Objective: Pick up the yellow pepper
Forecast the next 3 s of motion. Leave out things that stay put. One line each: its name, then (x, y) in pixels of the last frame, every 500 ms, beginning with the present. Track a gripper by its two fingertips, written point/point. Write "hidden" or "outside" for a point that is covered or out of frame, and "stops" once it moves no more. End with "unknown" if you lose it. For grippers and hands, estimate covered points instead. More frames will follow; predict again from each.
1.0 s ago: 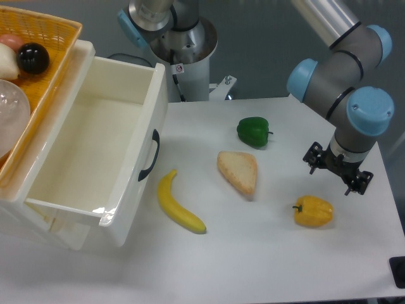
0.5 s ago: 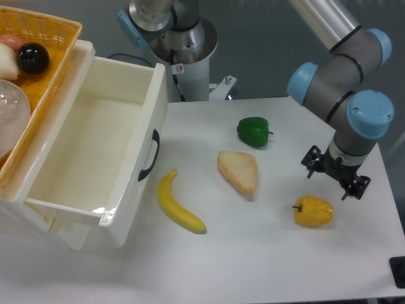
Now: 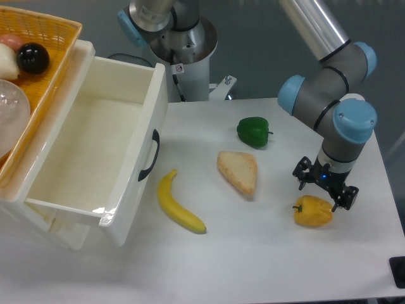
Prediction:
yellow bell pepper: (313, 212) (313, 212) (313, 212) (313, 212) (313, 209) (313, 204) (312, 199)
gripper: (334, 208)/(303, 189) (338, 211)/(315, 185) (337, 221)/(317, 193) (327, 219)/(309, 192) (319, 224)/(300, 197) (317, 219)/(309, 203) (321, 206)/(313, 198)

